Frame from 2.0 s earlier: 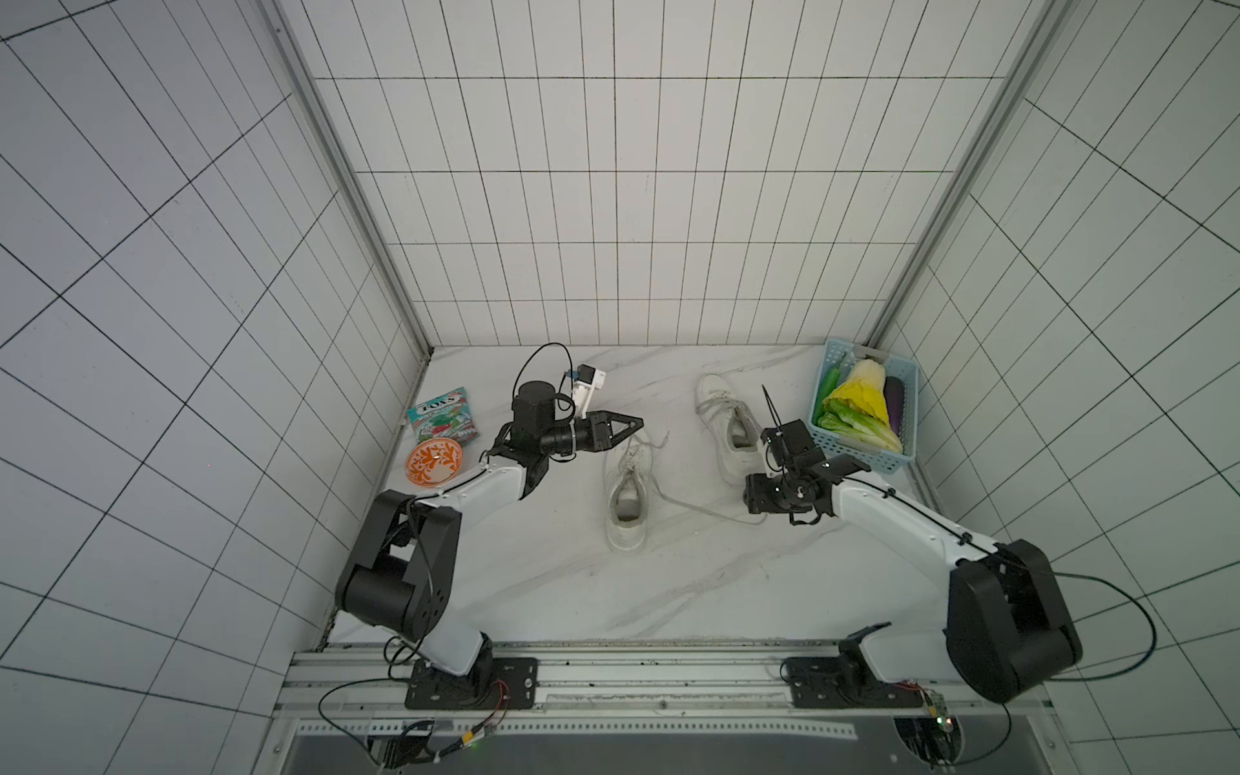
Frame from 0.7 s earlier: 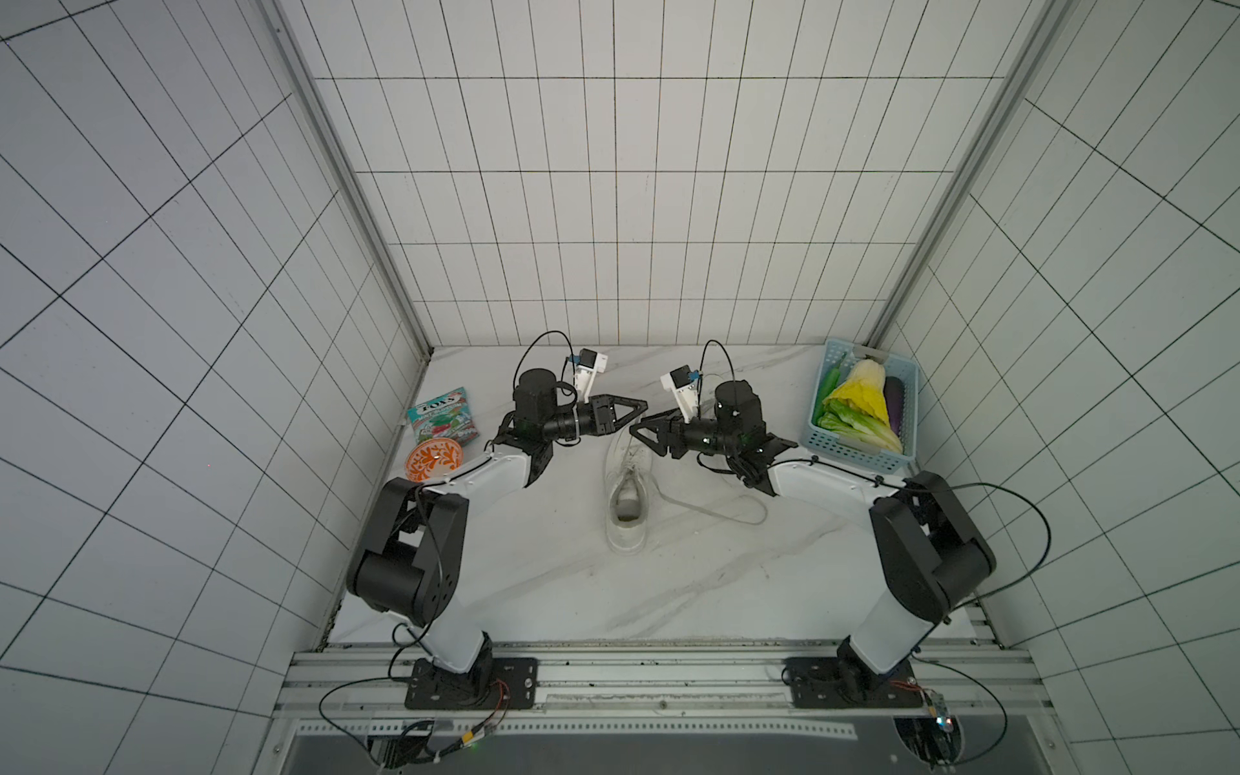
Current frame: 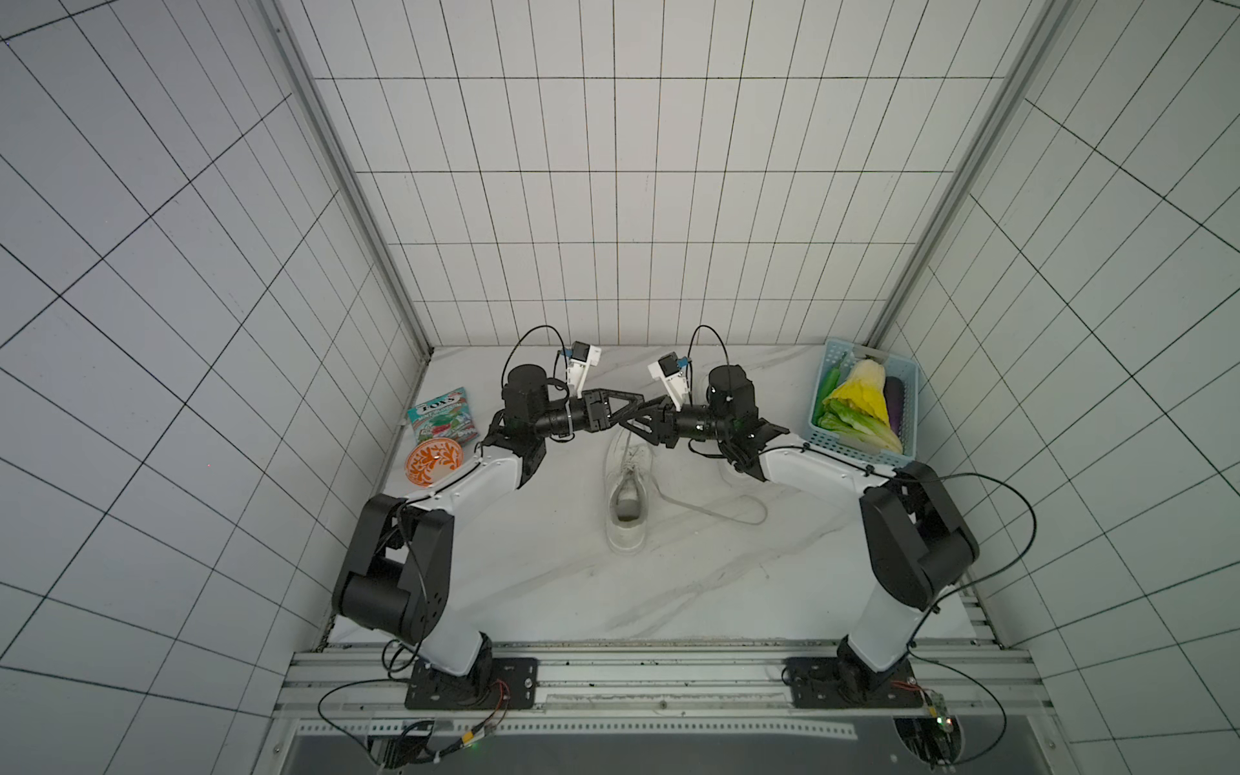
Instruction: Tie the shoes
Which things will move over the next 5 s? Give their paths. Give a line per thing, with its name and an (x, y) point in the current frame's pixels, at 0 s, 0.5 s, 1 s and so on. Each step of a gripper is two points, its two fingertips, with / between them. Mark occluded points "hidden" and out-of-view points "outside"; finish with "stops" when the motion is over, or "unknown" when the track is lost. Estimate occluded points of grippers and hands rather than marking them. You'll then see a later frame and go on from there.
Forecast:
white shoelace: (666, 479) (666, 478) (666, 475) (666, 475) (666, 475) (666, 477) (666, 479) (666, 479) (666, 479) (665, 462) (659, 439)
robot's left gripper: (636, 400)/(641, 400) (615, 387)/(624, 389) (602, 407)/(615, 411) (634, 408)/(646, 417) (646, 406)/(647, 406) (641, 402)/(641, 402) (640, 402)/(643, 403) (640, 402)/(644, 404) (640, 403)/(644, 405) (645, 408)/(651, 413) (650, 416)/(655, 424)
robot's right gripper: (620, 419)/(626, 412) (618, 404)/(624, 397) (630, 384)/(632, 381) (635, 380)/(635, 379) (638, 382)/(638, 381) (740, 421)/(771, 418) (762, 521)/(791, 527) (756, 506)/(779, 511) (768, 508)/(769, 509) (749, 420)/(750, 420) (683, 358)/(684, 358)

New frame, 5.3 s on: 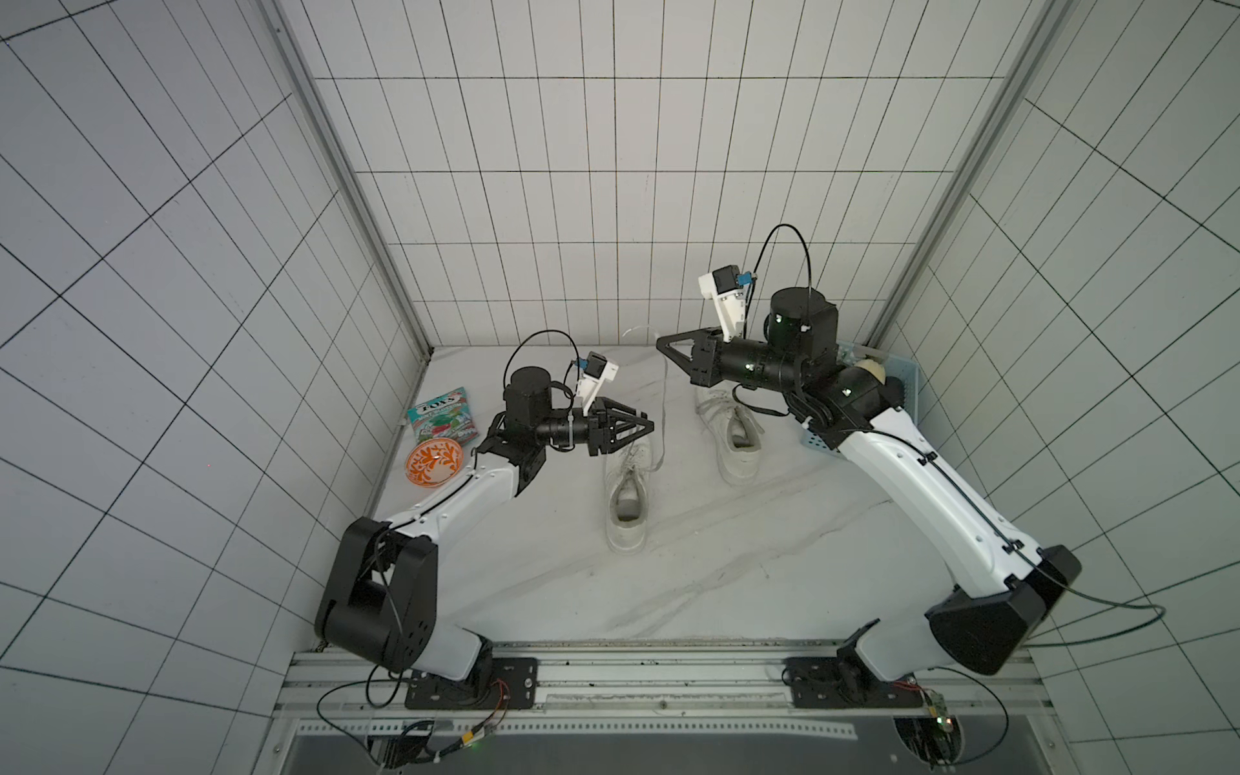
white shoelace: (651, 422) (636, 416) (630, 413) (630, 413) (633, 417) (632, 440) (632, 450) stops
robot's right gripper: (657, 343)/(658, 343) (627, 348)/(627, 348) (612, 350)/(613, 350) (613, 344)/(614, 344) (631, 346)/(632, 346) (609, 402)/(610, 402) (650, 398)/(664, 398) (671, 395)/(680, 389) (645, 417)/(649, 404) (643, 428)/(646, 416) (631, 444)/(631, 440)

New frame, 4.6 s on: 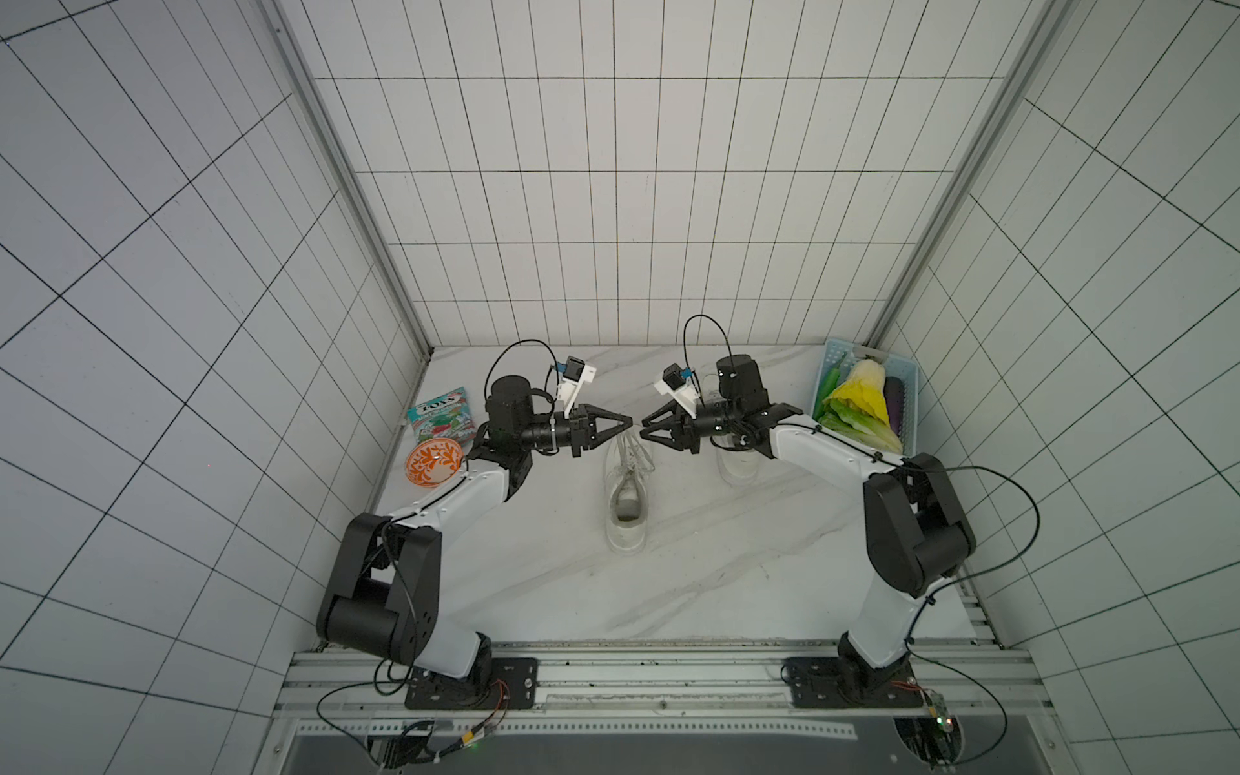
robot's right gripper: (640, 434)/(642, 424) (630, 446)/(630, 442) (622, 459)/(623, 452) (613, 456)/(615, 444) (612, 451)/(616, 436) (616, 439)/(617, 438) (652, 420)/(652, 419) (636, 451)/(636, 450) (631, 439)/(631, 437) (627, 446)/(628, 444) (632, 453)/(632, 452)

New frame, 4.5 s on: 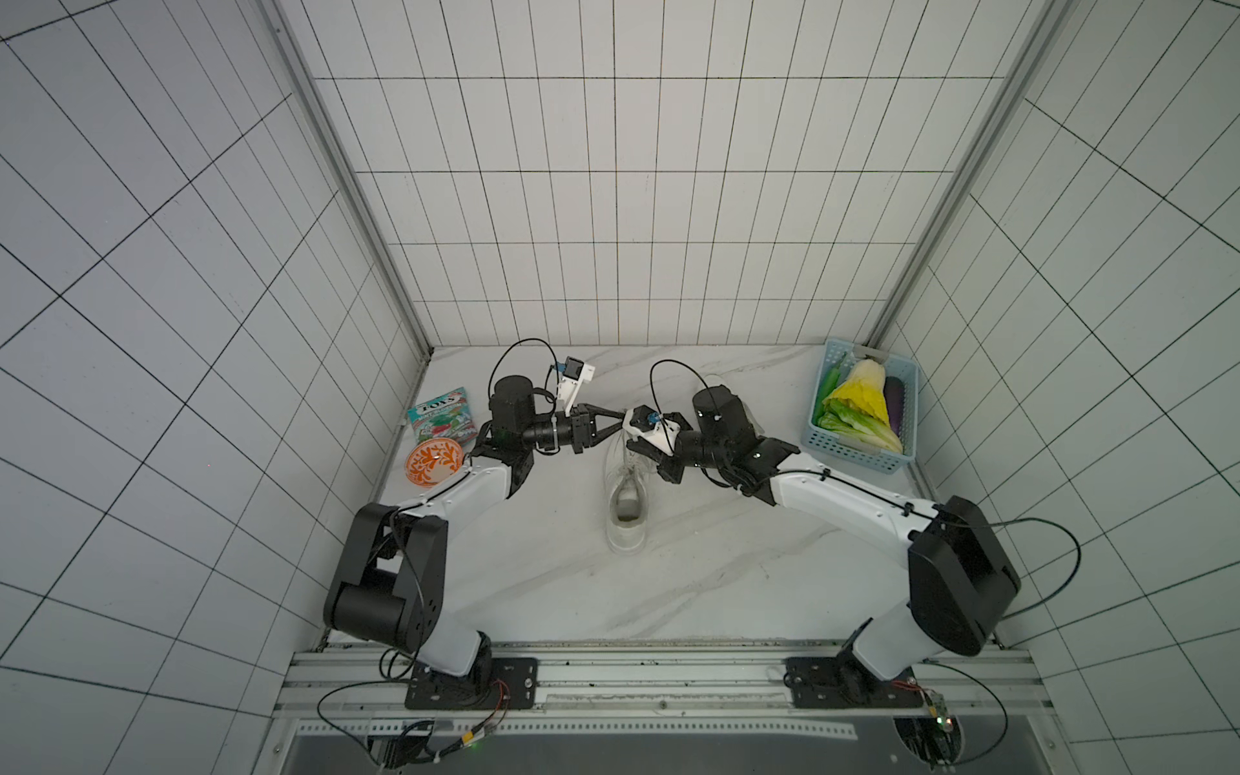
robot's left gripper: (628, 419)/(628, 419) (629, 416)/(629, 416) (628, 419)/(629, 420) (627, 431)/(627, 431) (625, 432)/(625, 433) (613, 440)/(613, 440) (605, 445)/(605, 445) stops
robot's right gripper: (627, 446)/(628, 445) (631, 452)/(632, 450) (637, 466)/(639, 457) (639, 475)/(647, 454) (698, 430)/(717, 427) (690, 462)/(704, 481) (659, 464)/(672, 486) (645, 461)/(655, 484) (637, 456)/(643, 475) (636, 467)/(637, 469) (656, 457)/(657, 458)

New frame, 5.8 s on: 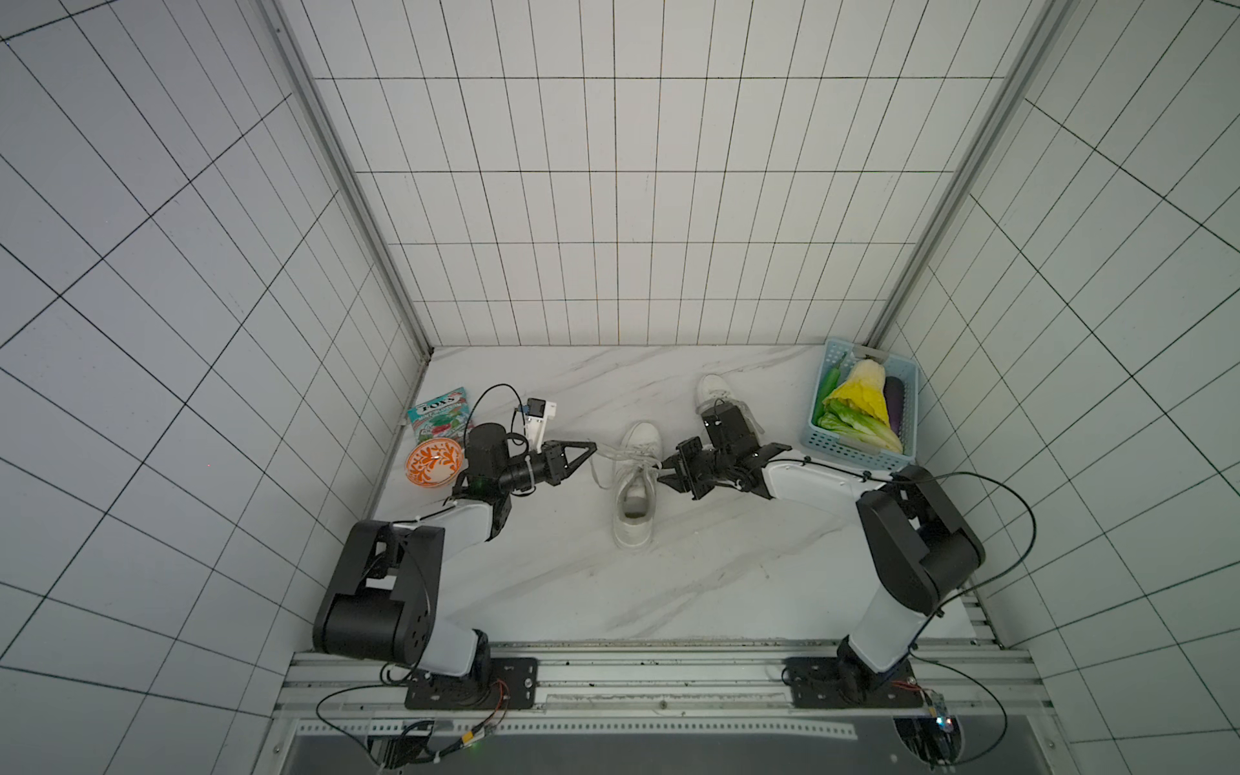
robot's left gripper: (593, 447)/(594, 447) (593, 448)/(594, 448) (593, 443)/(599, 444) (597, 429)/(601, 429) (600, 417)/(603, 417) (604, 414)/(604, 413) (583, 417)/(583, 417) (571, 440)/(580, 439) (568, 465)/(583, 447) (602, 478)/(611, 459) (597, 471)/(597, 470)
robot's right gripper: (655, 466)/(659, 478) (655, 467)/(656, 473) (666, 454)/(666, 455) (668, 453)/(669, 454) (672, 456)/(672, 457) (671, 462)/(671, 463) (707, 454)/(708, 455) (728, 472)/(729, 473) stops

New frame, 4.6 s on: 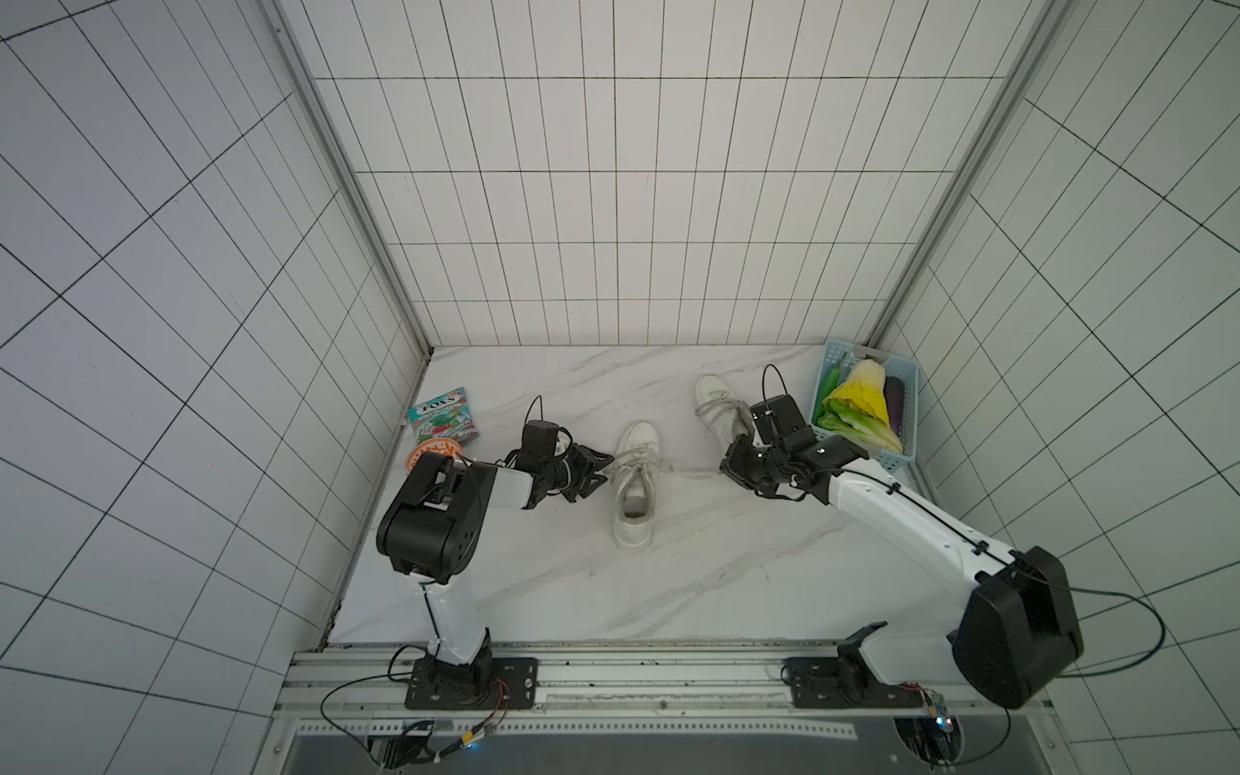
robot's left gripper: (605, 479)/(612, 462) (593, 458)/(594, 457) (572, 424)/(573, 424) (542, 441)/(543, 441) (517, 451)/(518, 450) (517, 456)/(518, 455) (552, 436)/(553, 435) (544, 432)/(545, 432) (542, 434)/(543, 434) (532, 435)/(539, 430) (527, 446)/(547, 438)
robot's right gripper: (723, 468)/(724, 469) (729, 458)/(730, 458) (751, 438)/(752, 439) (789, 444)/(790, 444) (824, 456)/(826, 457) (831, 470)/(832, 471) (800, 438)/(832, 442) (665, 472)/(684, 448) (609, 484)/(616, 458) (605, 470)/(606, 468) (617, 448)/(618, 447)

